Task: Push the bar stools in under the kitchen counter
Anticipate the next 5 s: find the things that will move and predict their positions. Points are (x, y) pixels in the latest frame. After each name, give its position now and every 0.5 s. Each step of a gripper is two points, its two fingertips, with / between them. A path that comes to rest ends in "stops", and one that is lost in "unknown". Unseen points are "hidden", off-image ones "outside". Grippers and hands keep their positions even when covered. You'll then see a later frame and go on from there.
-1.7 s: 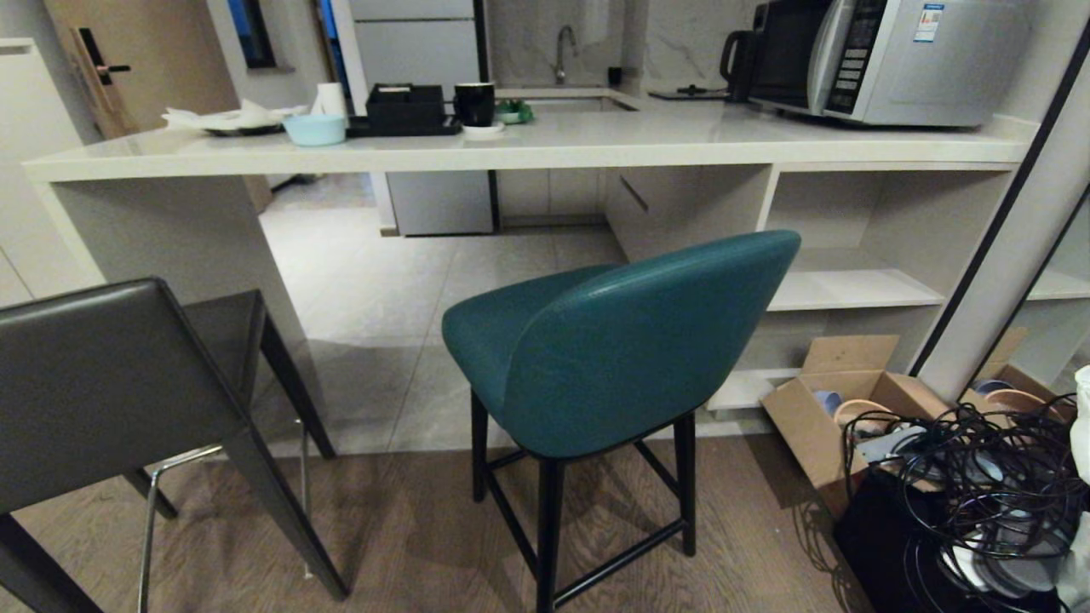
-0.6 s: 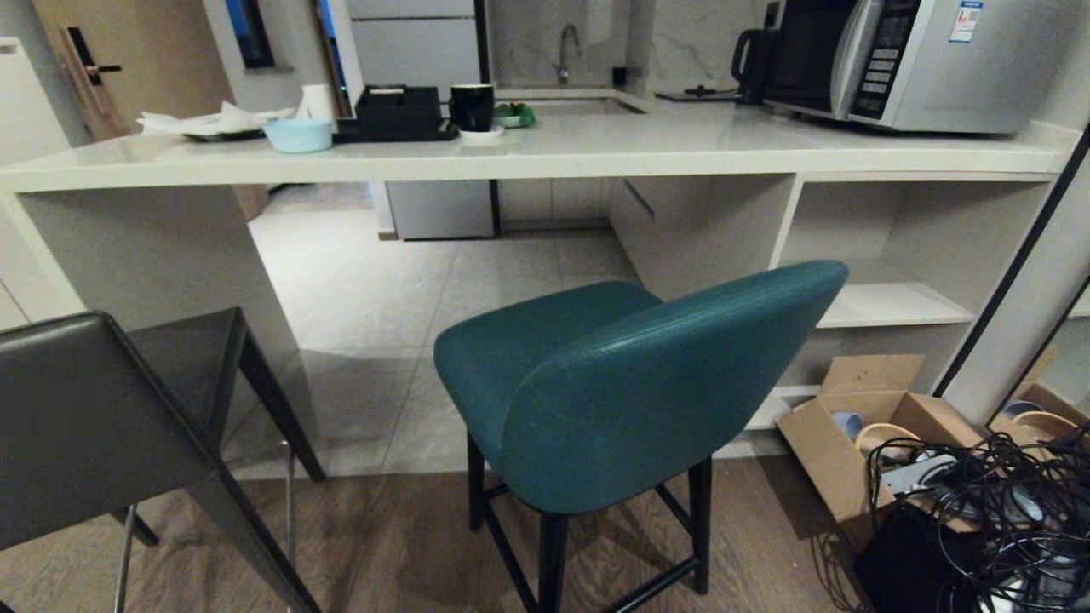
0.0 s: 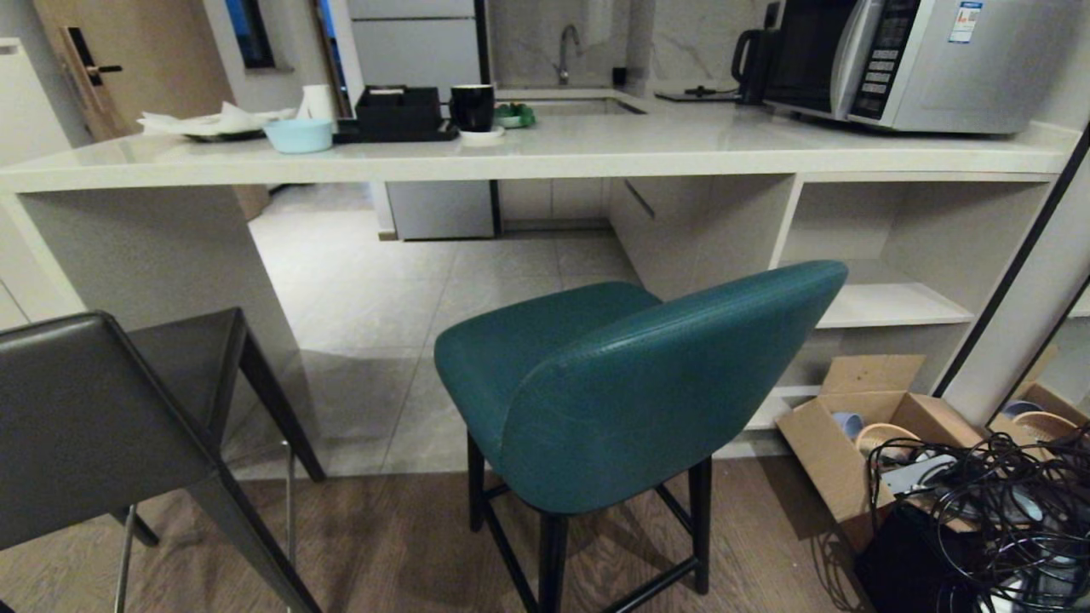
robot's left gripper: outside (44, 505)/(48, 506) (271, 353)/(275, 353) (439, 407)/(441, 408) (492, 453)/(494, 454) (533, 489)/(535, 491) (550, 476)/(552, 478) (517, 473)/(520, 474) (508, 427)/(511, 427) (479, 393)/(481, 393) (460, 369)/(463, 370)
robot's right gripper: outside outside (958, 350)/(959, 350) (859, 309)/(860, 309) (822, 290)/(823, 290) (787, 292)/(788, 292) (783, 293)/(784, 293) (775, 305)/(776, 305) (773, 313)/(774, 313) (750, 332)/(751, 332) (739, 356)/(740, 356)

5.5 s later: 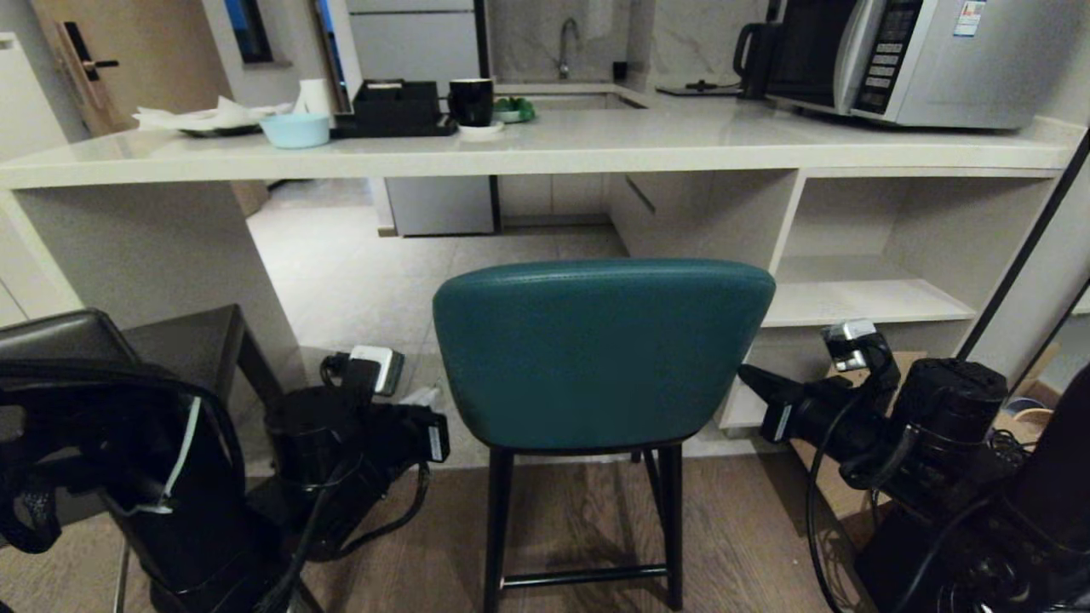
gray bar stool: (116, 450) (116, 450) (116, 450) (108, 456) (92, 470) (76, 484) (83, 475) (112, 450) (121, 443) stops
robot's left gripper: (440, 380)/(443, 381) (464, 433)/(467, 433) (481, 400)/(483, 401) (485, 410)/(488, 411) (485, 410)/(488, 411) (480, 437)/(483, 438) (482, 435)/(485, 436) (484, 433)/(486, 434) (483, 452)/(486, 453) (469, 448)/(471, 448) (404, 397)/(406, 397)
robot's right gripper: (738, 363)/(739, 363) (732, 388)/(733, 388) (721, 357)/(722, 357) (711, 369)/(713, 368) (711, 371)/(712, 370) (719, 392)/(720, 392) (718, 397)/(720, 397) (718, 392)/(719, 391) (708, 442)/(709, 442) (688, 444)/(689, 444) (756, 407)/(757, 407)

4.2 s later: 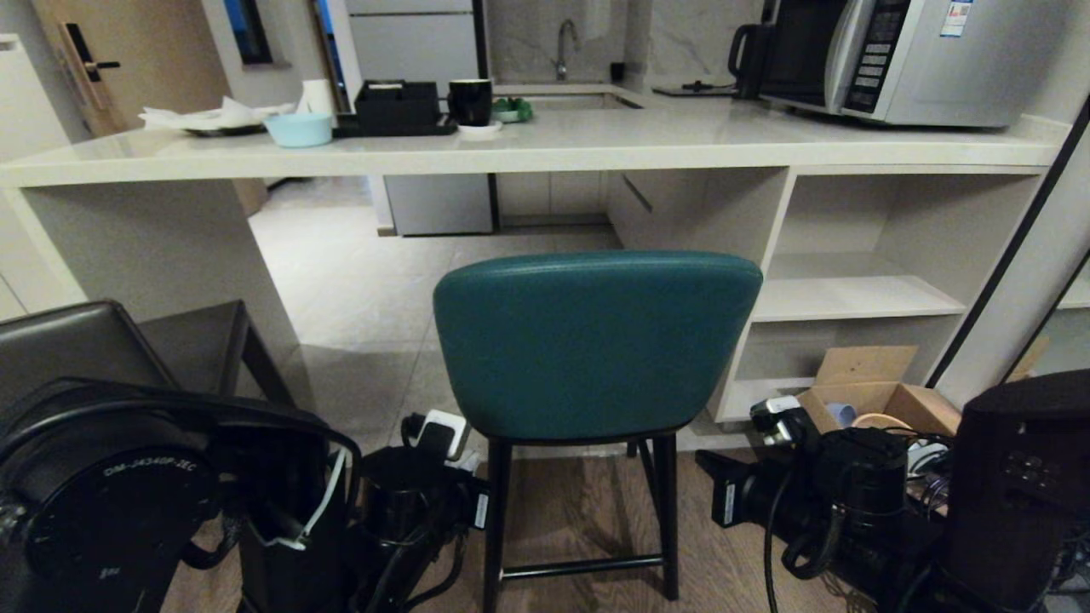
gray bar stool: (121, 443) (121, 443) (121, 443) (121, 443) (121, 443) (121, 443) (121, 443) (121, 443) (121, 443) (91, 471) (60, 502)
robot's left gripper: (478, 446)/(480, 447) (449, 463)/(451, 464) (408, 355)/(410, 355) (431, 327)/(434, 327) (457, 338)/(459, 339) (456, 324)/(459, 324) (457, 347)/(459, 347) (466, 403)/(469, 403) (480, 389)/(482, 389) (480, 381)/(482, 382) (480, 380)/(482, 380)
robot's right gripper: (696, 446)/(697, 445) (709, 443)/(710, 443) (768, 375)/(770, 375) (752, 306)/(754, 306) (704, 294)/(705, 294) (712, 310)/(713, 310) (721, 327)/(722, 327) (710, 380)/(711, 380) (671, 382)/(672, 381) stops

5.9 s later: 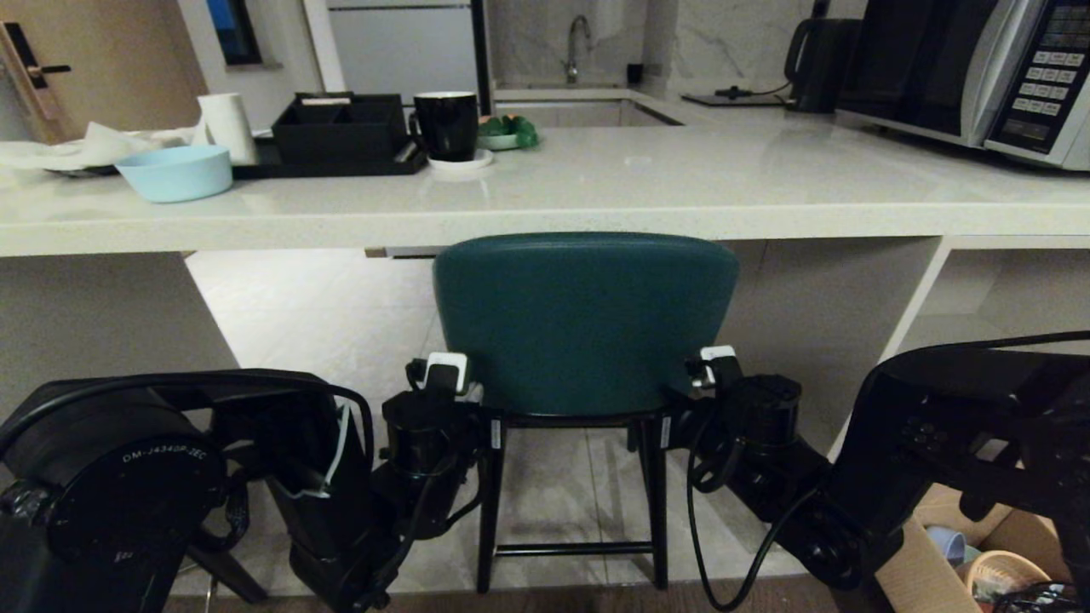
teal bar stool: (581, 378) (581, 376) (580, 369) (577, 348) (571, 321) (567, 310) stops
gray bar stool: (26, 553) (26, 553) (28, 549) (38, 530) (59, 501) (72, 487) stops
robot's left gripper: (482, 379)/(484, 379) (479, 401)/(481, 402) (459, 449)/(462, 449) (434, 452)/(437, 452) (417, 441)/(420, 441) (281, 312)/(285, 312) outside outside outside outside outside
robot's right gripper: (662, 382)/(663, 382) (670, 387)/(672, 387) (705, 410)/(706, 410) (739, 412)/(741, 412) (771, 411)/(772, 410) (875, 338)/(877, 338) outside outside outside outside outside

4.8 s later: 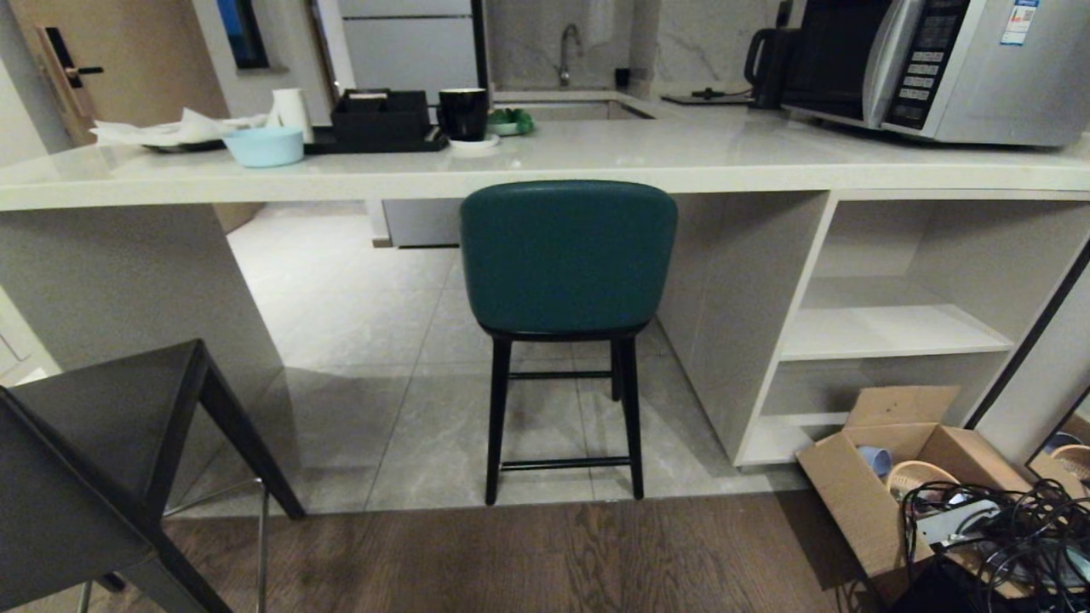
teal bar stool: (567, 310) (566, 303) (564, 296) (562, 288) (560, 281) (591, 280) (632, 280) (673, 278) (714, 278) (750, 276) (785, 274)
gray bar stool: (72, 487) (83, 476) (94, 466) (109, 453) (123, 441) (150, 442) (189, 444) (232, 446) (281, 448) (365, 450) (453, 451)

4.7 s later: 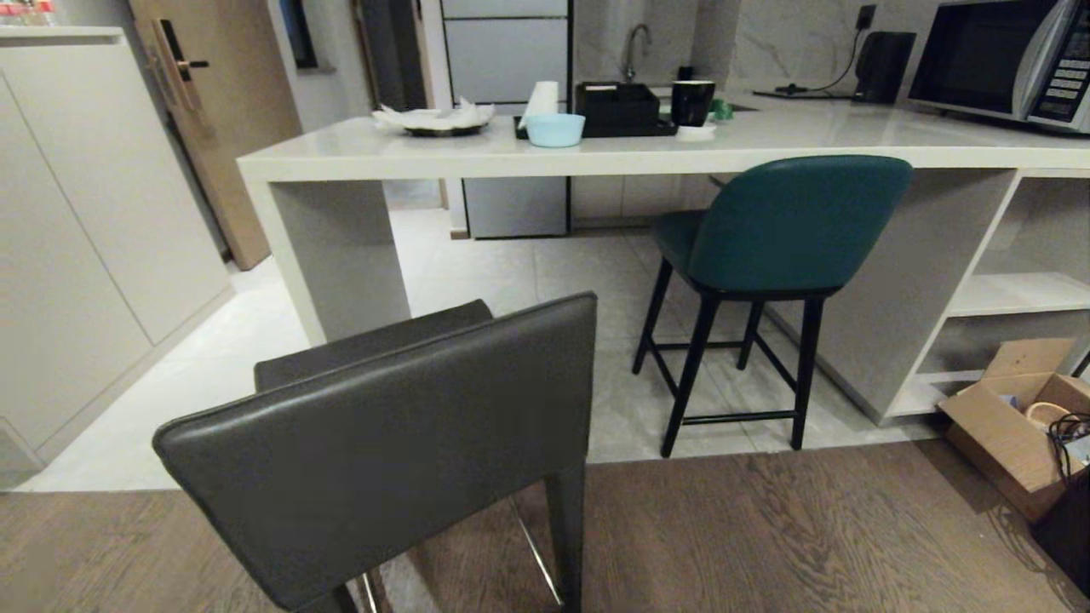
teal bar stool: (766, 276) (802, 274) (826, 274) stops
gray bar stool: (404, 451) (490, 451) (544, 451) (542, 451) (542, 451) (542, 451) (544, 451) (548, 450) (562, 448) (568, 449) (571, 460)
robot's left gripper: outside outside outside (11, 559)/(15, 560) (209, 450)/(213, 450) (278, 439)/(282, 438) (358, 427)/(361, 426) (375, 432)/(378, 431) (370, 394)/(373, 393) (369, 369)/(372, 368) (304, 381)/(308, 380)
robot's right gripper: outside outside outside outside (945, 368)/(946, 368) (806, 289)/(807, 289) (720, 290)/(721, 290) (672, 300)/(673, 300) (679, 312)/(680, 312) (674, 316)/(676, 316) (720, 284)/(722, 284)

